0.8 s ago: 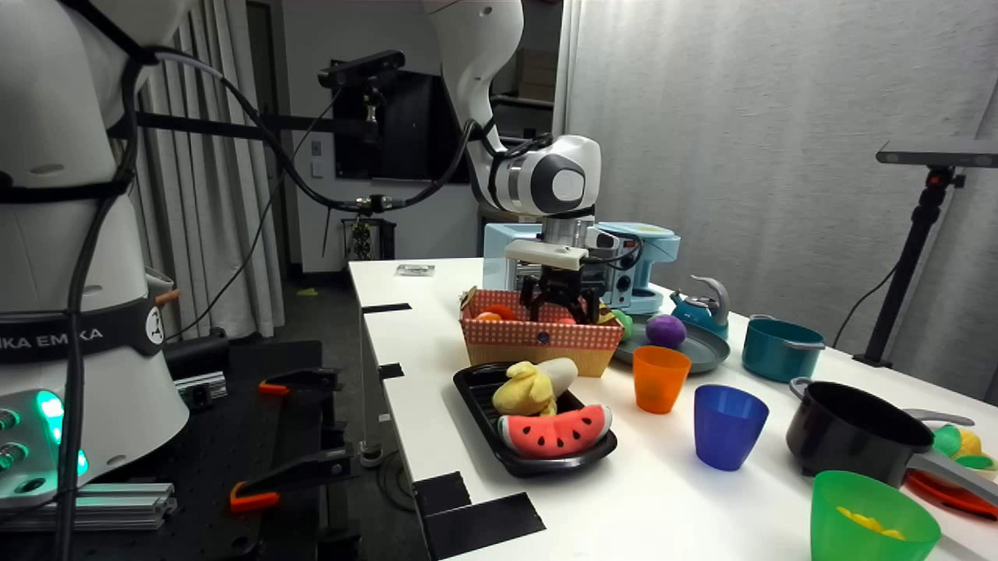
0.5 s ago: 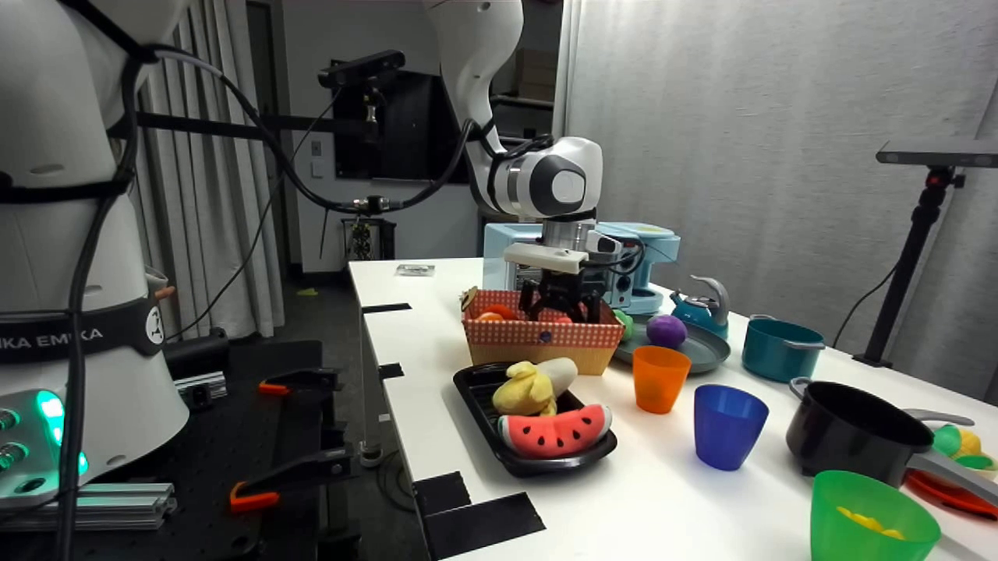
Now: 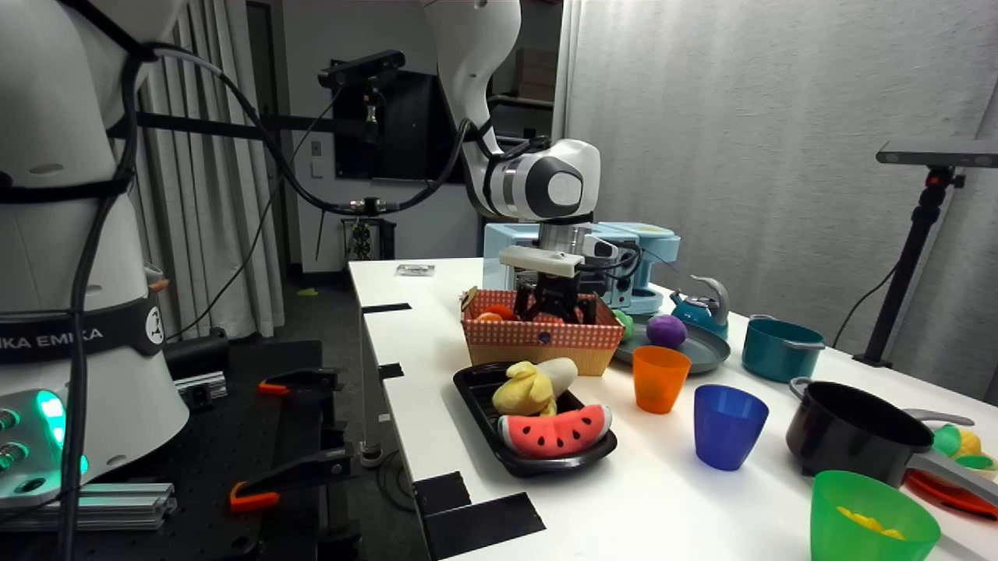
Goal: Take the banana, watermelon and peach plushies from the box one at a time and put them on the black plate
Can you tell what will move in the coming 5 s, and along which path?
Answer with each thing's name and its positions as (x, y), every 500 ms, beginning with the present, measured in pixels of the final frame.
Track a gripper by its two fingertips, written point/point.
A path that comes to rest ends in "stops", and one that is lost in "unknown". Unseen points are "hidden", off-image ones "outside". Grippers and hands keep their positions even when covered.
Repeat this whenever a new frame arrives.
red peach plushie with green leaf: (549, 326) (547, 324) (545, 324) (544, 324) (541, 322) (534, 305) (531, 279) (536, 279) (540, 299) (544, 321) (550, 335)
gripper: (570, 353)/(529, 340) (567, 347)/(526, 334) (559, 345)/(525, 335) (547, 349)/(533, 344) (543, 337)/(538, 336) (539, 301)/(534, 300) (537, 267)/(533, 266) (540, 274)/(536, 273) (543, 296)/(540, 294) (547, 317)/(544, 314) (554, 332)/(550, 330)

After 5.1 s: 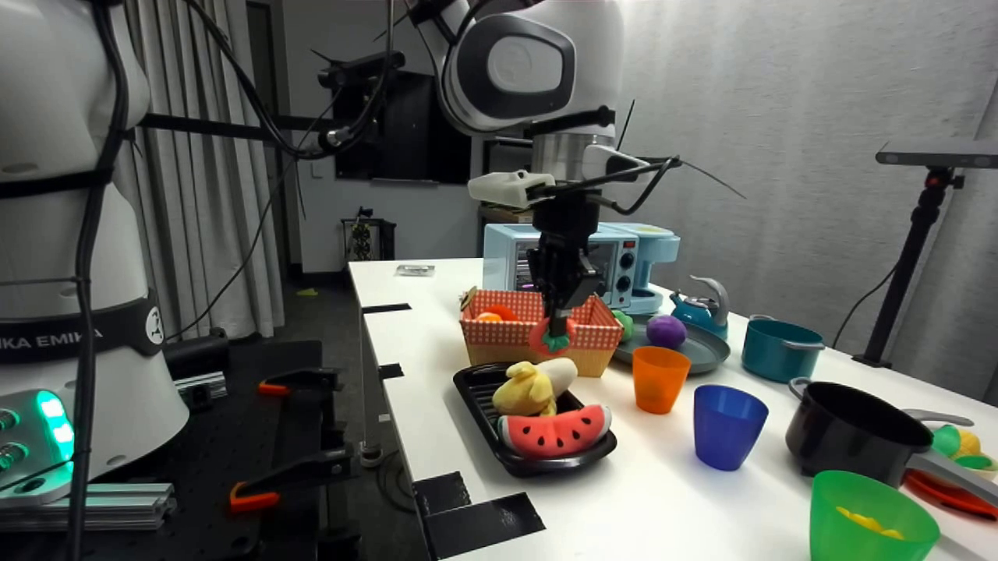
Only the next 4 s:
red peach plushie with green leaf: (550, 337) (559, 385) (563, 398) stops
gripper: (556, 333)/(552, 331) (574, 340)/(554, 326) (587, 337)/(550, 314) (592, 327)/(554, 305) (593, 293)/(554, 277) (570, 269)/(532, 257) (550, 251)/(514, 242) stops

